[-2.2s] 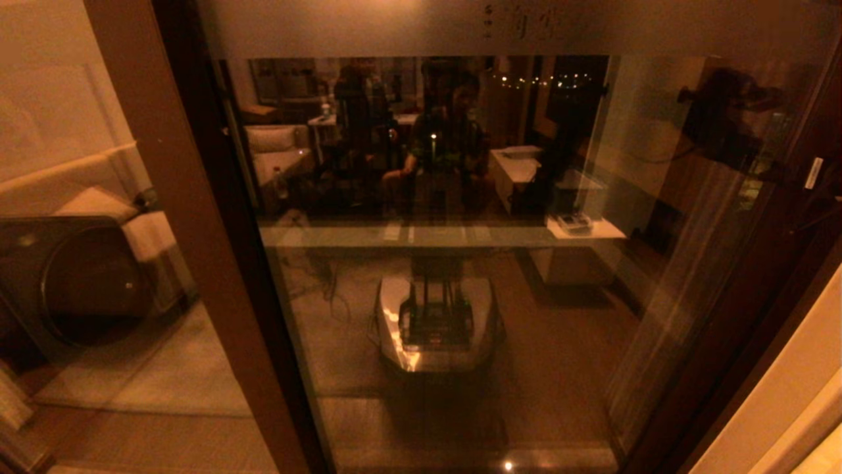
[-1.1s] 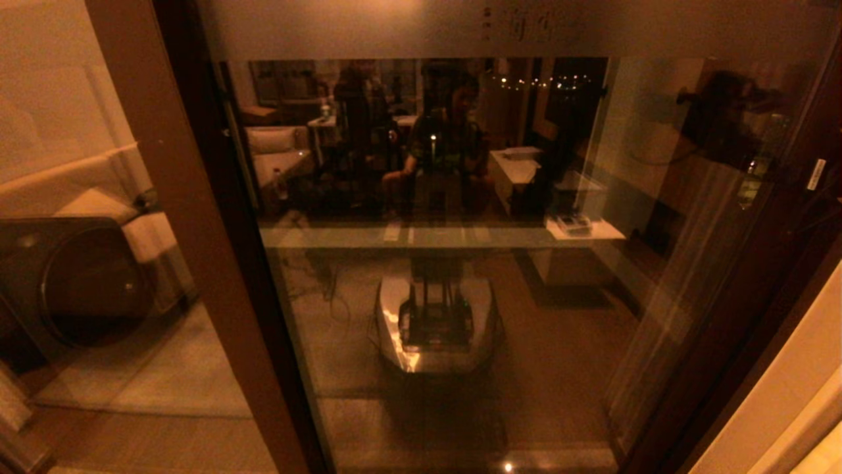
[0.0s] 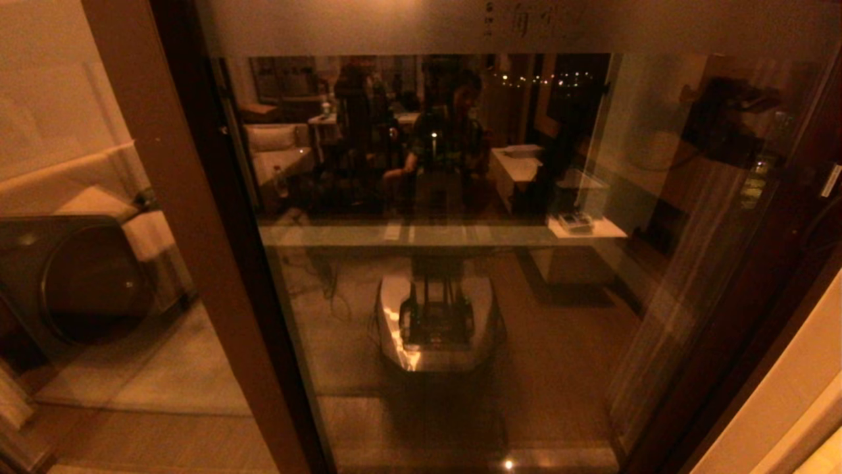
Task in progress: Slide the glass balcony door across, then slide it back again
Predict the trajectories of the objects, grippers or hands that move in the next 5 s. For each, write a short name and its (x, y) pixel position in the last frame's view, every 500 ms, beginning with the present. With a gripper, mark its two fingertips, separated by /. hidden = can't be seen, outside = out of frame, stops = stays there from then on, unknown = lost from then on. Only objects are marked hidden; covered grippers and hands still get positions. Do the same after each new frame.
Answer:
brown-framed sliding glass door: (500, 226) (500, 226) (500, 226) (500, 226) (500, 226) (500, 226) (500, 226) (498, 226) (491, 226) (478, 226) (465, 226)
robot's right gripper: (780, 166)/(782, 166) (779, 162)/(781, 163) (775, 161)/(776, 161) (775, 168)/(777, 169) (773, 166)/(775, 167) (758, 169)/(760, 169) (740, 170)/(742, 170) (732, 170)/(733, 170) (724, 171)/(726, 172) (714, 173)/(715, 173) (703, 174)/(704, 174)

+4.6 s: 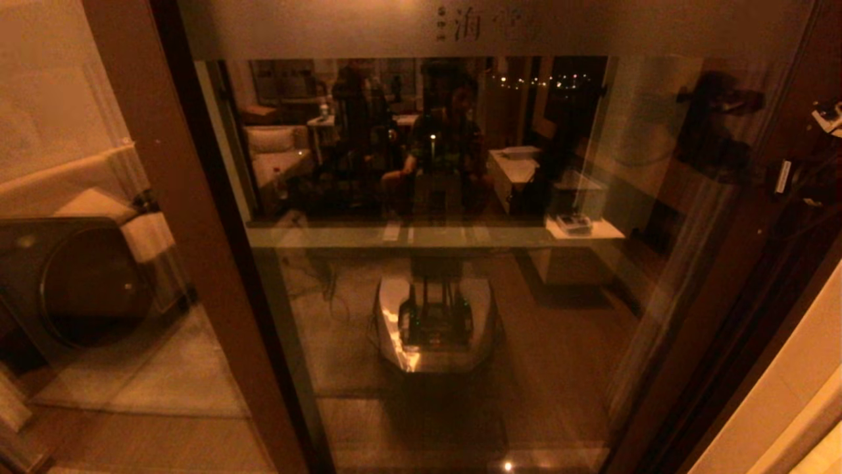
brown-framed sliding glass door: (475, 226) (463, 226) (449, 226) (439, 226) (432, 226) (426, 226) (426, 226) (426, 226) (426, 226) (424, 226) (418, 226)
robot's right gripper: (711, 173)/(713, 173) (701, 173)/(702, 174) (685, 171)/(686, 171) (675, 169)/(677, 169) (680, 176)/(682, 176) (729, 162)/(731, 163) (794, 146)/(797, 146) (818, 101)/(821, 101) (763, 106)/(765, 106) (729, 120)/(730, 120) (709, 119)/(710, 120)

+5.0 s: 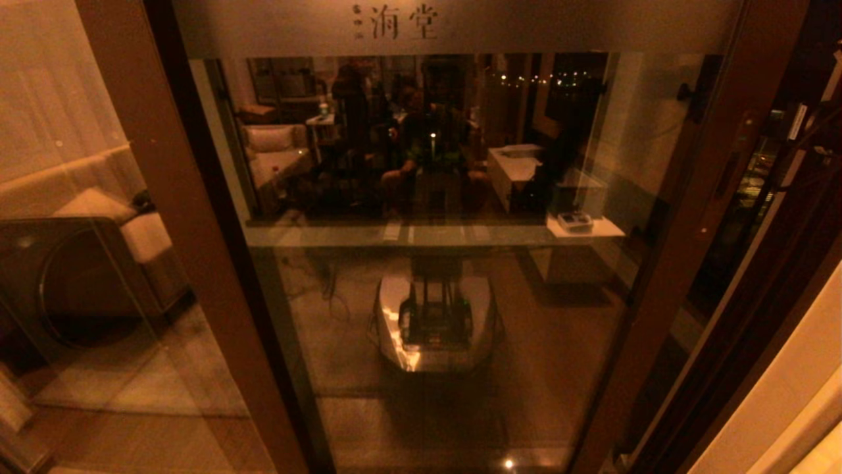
brown-framed sliding glass door: (418, 226) (401, 227) (376, 228) (365, 228) (353, 228) (341, 229) (334, 229) (320, 229) (299, 230) (289, 230) (279, 230)
robot's right gripper: (709, 119)/(710, 120) (692, 124)/(693, 124) (672, 126)/(674, 126) (654, 132)/(656, 132) (636, 138)/(638, 139) (626, 142)/(628, 142) (611, 145)/(613, 145) (593, 151)/(594, 151) (574, 155)/(575, 155) (558, 160)/(560, 160) (542, 164)/(544, 164)

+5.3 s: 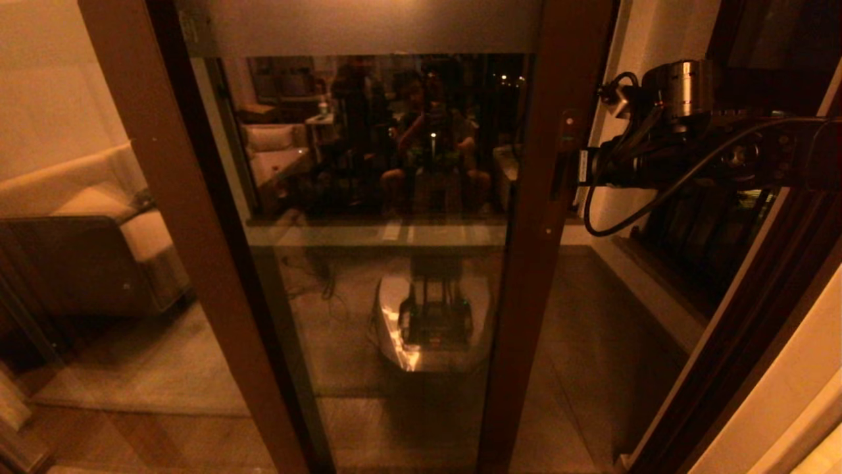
brown-framed sliding glass door: (274, 230) (268, 231) (262, 231) (256, 232) (241, 232) (219, 234) (209, 234) (206, 234) stops
robot's right gripper: (534, 163)/(536, 163) (527, 164)/(529, 164) (525, 158)/(526, 158) (506, 158)/(508, 158) (484, 170)/(485, 171) (466, 185)/(468, 185) (454, 197)/(456, 197) (441, 203)/(442, 203) (439, 205)/(440, 205) stops

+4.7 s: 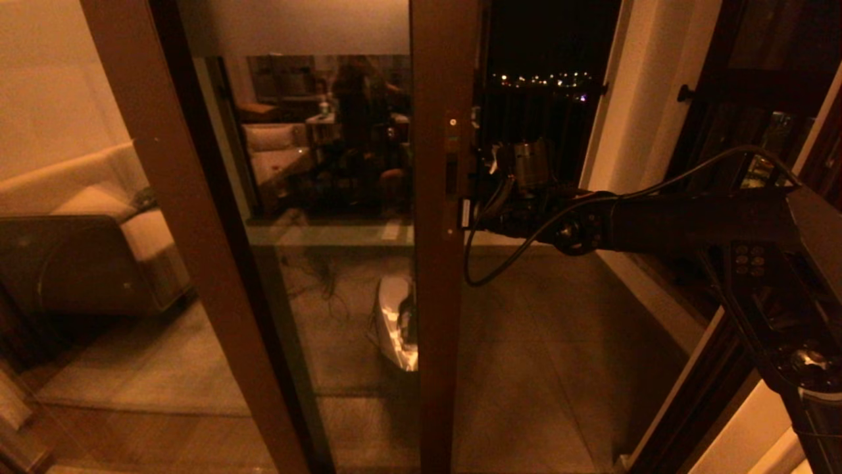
brown-framed sliding glass door: (203, 234) (198, 234) (191, 234) (175, 236) (164, 237) stops
robot's right gripper: (436, 204)/(438, 204) (425, 205)/(426, 205) (410, 203)/(412, 203) (393, 206)/(395, 206) (389, 206)/(391, 206) (381, 213)/(383, 213) (373, 220)/(375, 220) (377, 216)/(379, 216) (445, 196)/(447, 196) (643, 160)/(646, 160) outside

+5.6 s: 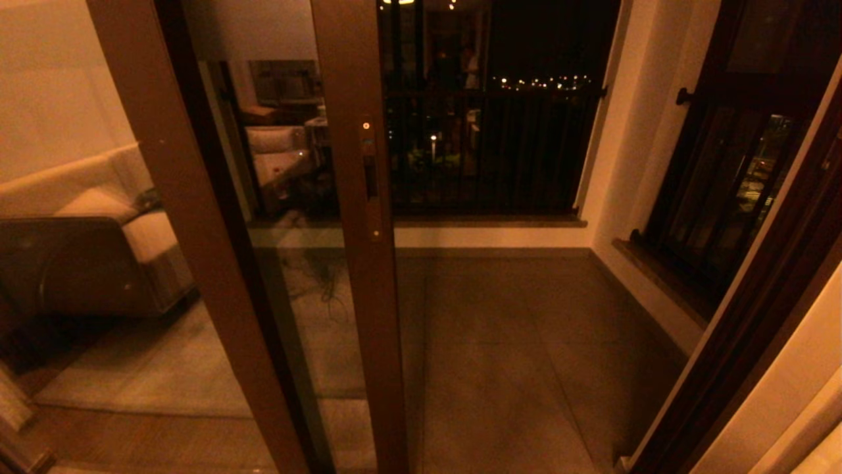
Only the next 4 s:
robot's left gripper: outside outside outside outside outside (280, 75)/(282, 75) (396, 76)/(399, 75) (422, 101)/(424, 101) (404, 111)/(406, 111)

